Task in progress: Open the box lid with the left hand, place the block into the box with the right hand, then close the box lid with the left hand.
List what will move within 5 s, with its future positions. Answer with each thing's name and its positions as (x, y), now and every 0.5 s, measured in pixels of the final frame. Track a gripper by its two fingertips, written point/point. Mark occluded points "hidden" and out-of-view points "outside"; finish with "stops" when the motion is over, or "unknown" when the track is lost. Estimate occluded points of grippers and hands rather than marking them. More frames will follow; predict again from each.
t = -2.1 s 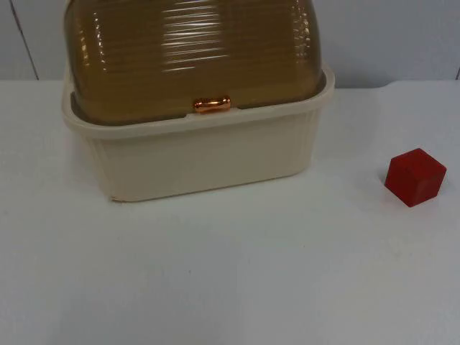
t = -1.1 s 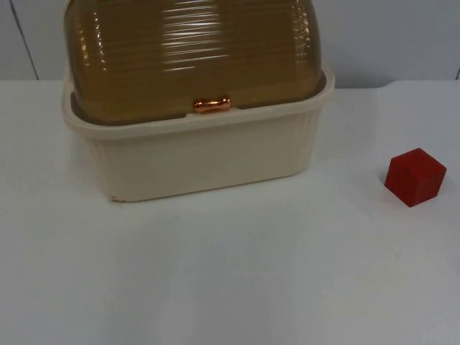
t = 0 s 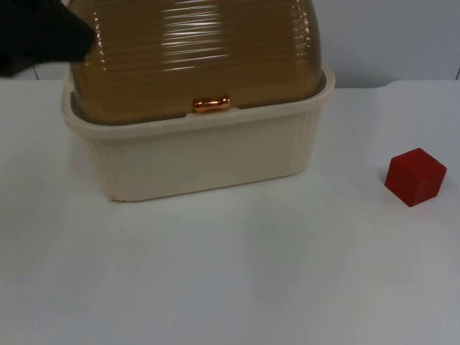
translucent brown box lid: (193, 55) (193, 55) (193, 55) (193, 55) (193, 55) (193, 55) (193, 55) (193, 55) (193, 53) (192, 47) (192, 41)
left gripper: (92, 36)/(57, 0) (186, 141)/(145, 21) (222, 163)/(200, 43) (225, 159)/(206, 50) (228, 146)/(210, 56) (230, 123)/(223, 92) (228, 117)/(224, 101) (221, 113)/(218, 99) (216, 110)/(213, 96) (215, 97)/(212, 83) (214, 84)/(212, 70)

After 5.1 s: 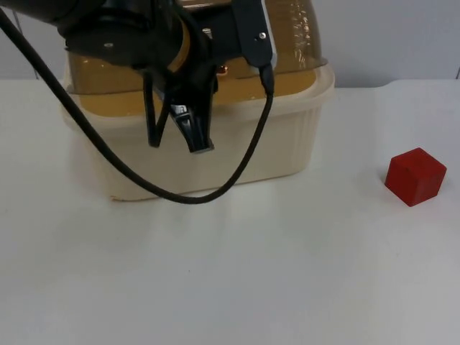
translucent brown box lid: (192, 40) (190, 29) (187, 16) stops
left gripper: (214, 80)/(211, 66) (203, 50)/(199, 39) (188, 6)/(183, 0) (293, 10)/(279, 0) outside outside outside outside outside outside outside

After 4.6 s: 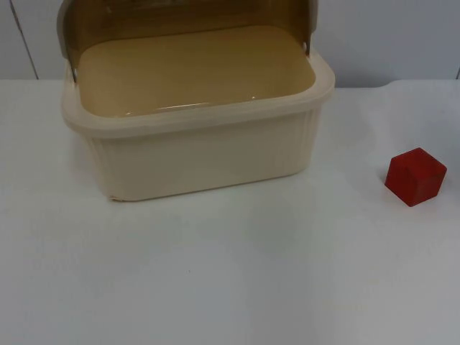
red cube block: (415, 177) (415, 177) (415, 177) (415, 177) (412, 178) (409, 180) (416, 157) (444, 97) (426, 65) (369, 60) (313, 56)
right gripper: outside (427, 125)/(456, 127) (404, 180)/(431, 183) (386, 175)/(415, 173) (387, 174)/(417, 172) (387, 173)/(419, 171) (395, 148)/(429, 147) (432, 81)/(449, 86) (417, 45)/(433, 56) (356, 42)/(389, 55) (294, 39)/(345, 54)

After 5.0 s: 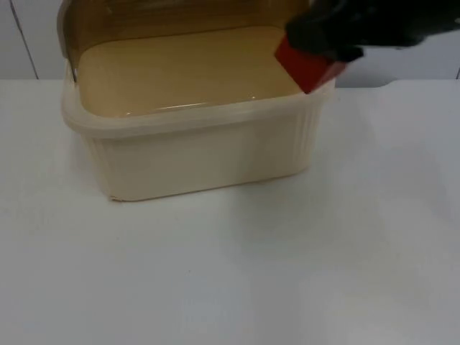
red cube block: (313, 56) (272, 64) (249, 67) (254, 83) hidden hidden hidden hidden hidden hidden hidden
right gripper: (294, 39)/(345, 54) (250, 58)/(289, 64) (225, 67)/(258, 69) (222, 67)/(251, 73) (215, 53)/(235, 74) (207, 22)/(237, 39) outside outside outside outside outside

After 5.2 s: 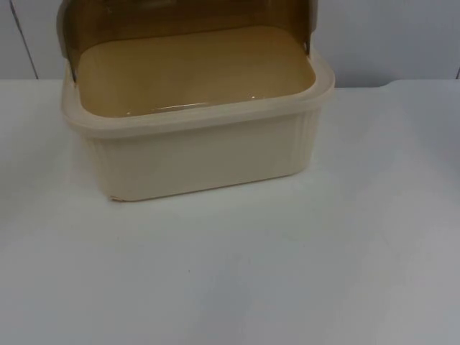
translucent brown box lid: (187, 14) (187, 14) (187, 14) (187, 14) (187, 14) (188, 17) (189, 20) (192, 43) (193, 55) stops
left gripper: outside outside outside outside outside outside (213, 13)/(208, 2) (209, 36)/(203, 24) (203, 27)/(197, 16) outside outside

